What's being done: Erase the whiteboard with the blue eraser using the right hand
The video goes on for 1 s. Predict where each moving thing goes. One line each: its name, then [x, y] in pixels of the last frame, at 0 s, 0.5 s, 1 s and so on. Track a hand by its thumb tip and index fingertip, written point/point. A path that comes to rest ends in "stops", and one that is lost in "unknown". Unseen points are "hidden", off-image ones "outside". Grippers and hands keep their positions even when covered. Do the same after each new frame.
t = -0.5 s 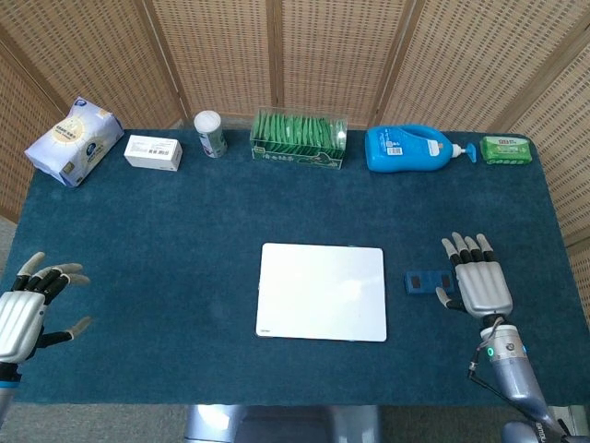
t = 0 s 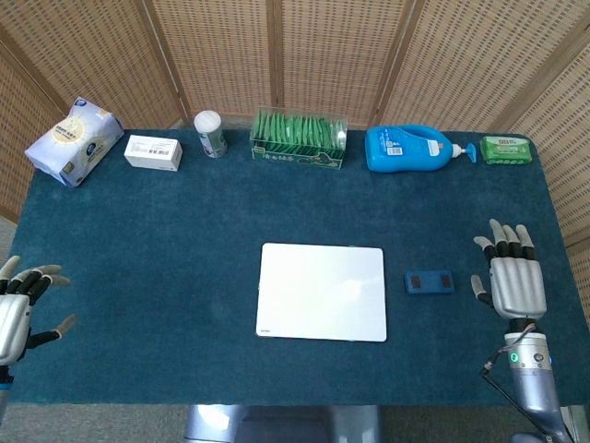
left hand: [75, 316]/[70, 282] [54, 317]/[48, 285] [56, 314]/[50, 281]
right hand: [474, 276]/[476, 239] [509, 292]/[516, 255] [507, 299]/[513, 262]

